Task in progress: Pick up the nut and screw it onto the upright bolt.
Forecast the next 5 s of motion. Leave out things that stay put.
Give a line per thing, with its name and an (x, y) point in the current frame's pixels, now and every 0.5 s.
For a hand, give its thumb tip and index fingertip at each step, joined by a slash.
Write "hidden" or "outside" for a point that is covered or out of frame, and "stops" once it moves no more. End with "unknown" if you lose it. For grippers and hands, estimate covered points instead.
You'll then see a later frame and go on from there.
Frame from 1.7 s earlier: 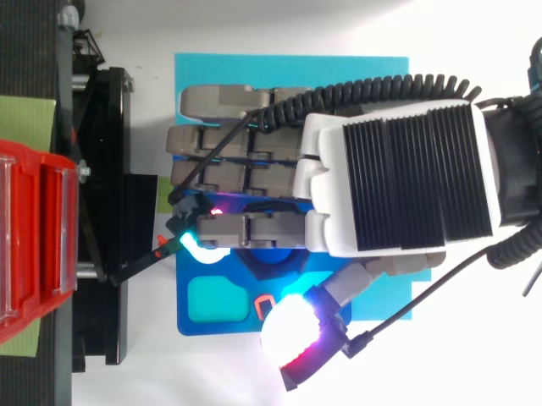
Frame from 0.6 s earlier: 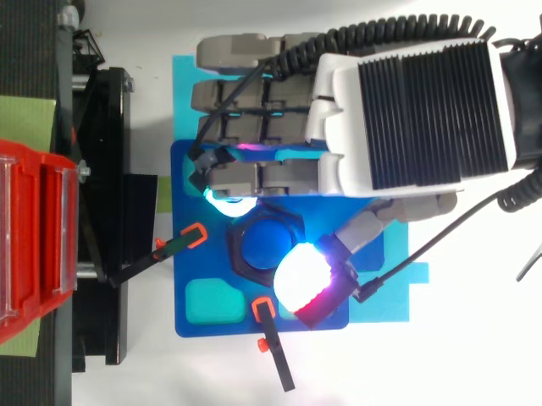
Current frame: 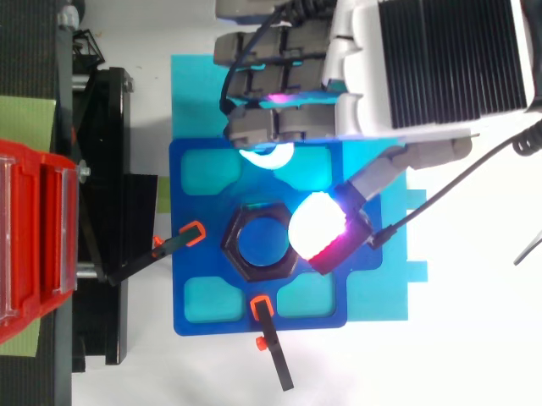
five-fingered robot hand: (310, 226)/(267, 156) (292, 267)/(215, 180) (289, 303)/(203, 212) (294, 304)/(214, 218) (300, 273)/(235, 195) (302, 243)/(230, 164) (283, 292)/(184, 195) (280, 320)/(183, 224) (283, 324)/(197, 237) (289, 301)/(212, 217) (298, 267)/(240, 189)

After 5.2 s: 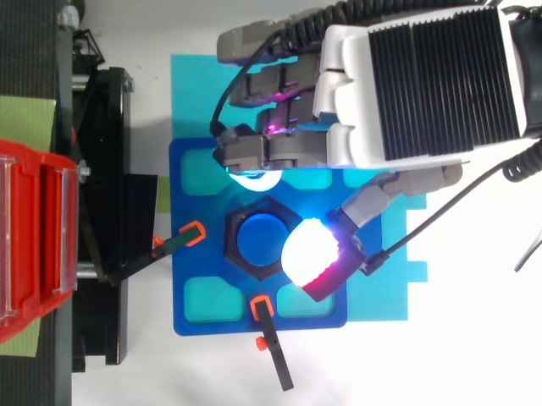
five-fingered robot hand: (303, 252)/(256, 178) (294, 257)/(213, 162) (292, 290)/(208, 195) (291, 322)/(202, 228) (299, 308)/(215, 217) (309, 268)/(245, 188) (301, 273)/(223, 184) (289, 289)/(188, 186) (291, 332)/(195, 234) (295, 335)/(204, 241) (304, 301)/(223, 212)

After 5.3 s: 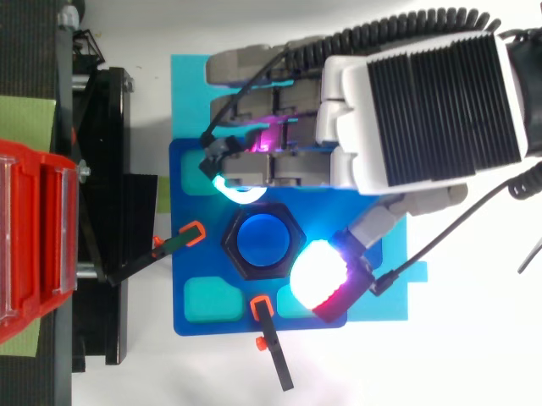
five-fingered robot hand: (313, 274)/(240, 189) (296, 301)/(205, 205) (284, 325)/(180, 220) (287, 332)/(192, 233) (291, 317)/(210, 222) (295, 291)/(229, 205) (303, 263)/(251, 182) (305, 244)/(226, 148) (289, 304)/(184, 202) (286, 353)/(177, 257) (293, 352)/(187, 260)

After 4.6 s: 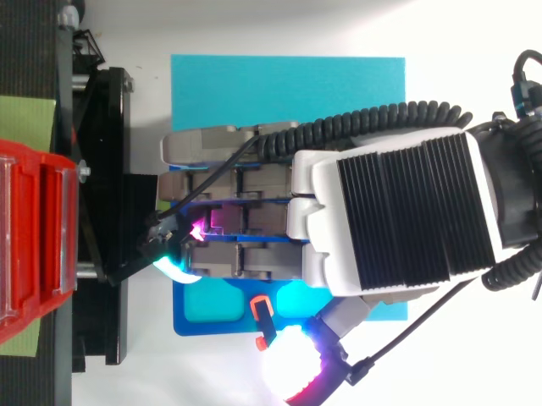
five-fingered robot hand: (286, 363)/(178, 268) (295, 349)/(189, 258) (299, 319)/(208, 229) (304, 287)/(227, 203) (300, 277)/(216, 192) (288, 314)/(177, 222) (283, 352)/(173, 267) (287, 348)/(182, 268) (293, 326)/(197, 248) (299, 294)/(222, 213) (303, 265)/(250, 187)

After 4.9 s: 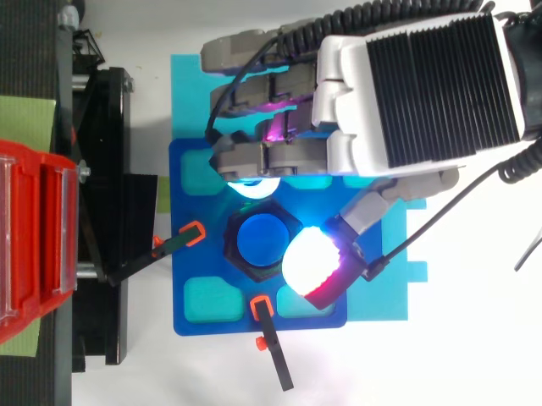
five-fingered robot hand: (305, 261)/(254, 184) (298, 279)/(235, 195) (290, 297)/(216, 206) (283, 315)/(197, 217) (285, 315)/(206, 218) (287, 315)/(214, 219) (299, 271)/(252, 187) (304, 245)/(254, 162) (292, 291)/(211, 197) (283, 337)/(176, 237) (297, 323)/(202, 232)

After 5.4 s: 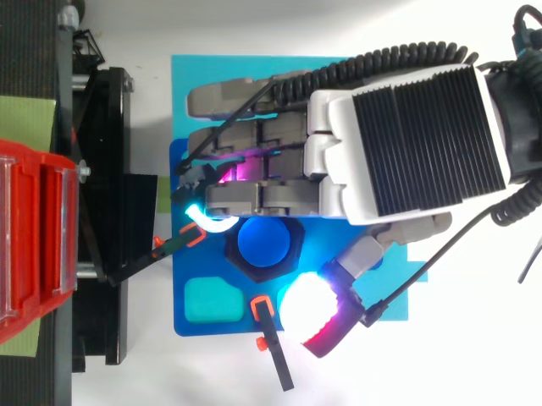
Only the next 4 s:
five-fingered robot hand: (302, 308)/(213, 218) (311, 266)/(251, 185) (307, 264)/(225, 174) (301, 295)/(203, 200) (302, 315)/(208, 222) (308, 304)/(219, 212) (311, 287)/(239, 197) (314, 268)/(249, 182) (306, 285)/(213, 192)

